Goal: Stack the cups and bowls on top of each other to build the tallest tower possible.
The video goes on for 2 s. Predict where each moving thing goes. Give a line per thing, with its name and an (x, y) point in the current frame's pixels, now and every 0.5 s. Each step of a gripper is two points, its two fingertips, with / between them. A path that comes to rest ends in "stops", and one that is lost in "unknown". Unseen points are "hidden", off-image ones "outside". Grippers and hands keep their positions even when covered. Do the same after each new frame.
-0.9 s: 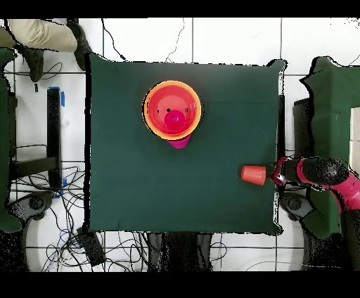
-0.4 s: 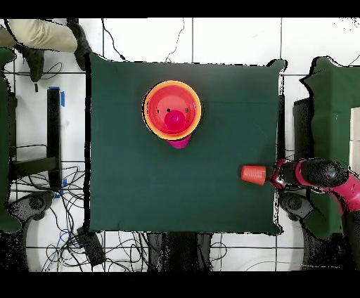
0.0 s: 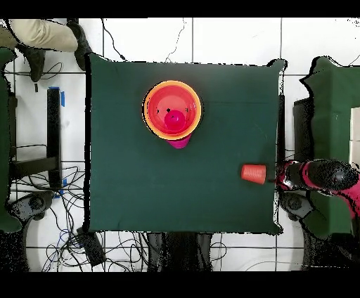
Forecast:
orange plastic cup: (254, 174) (254, 170) (254, 166) (254, 160) (254, 160)
robot gripper: (269, 168)/(268, 180) (287, 163)/(284, 174) (287, 164)/(284, 175) (271, 185)/(268, 197) (259, 195)/(255, 207)

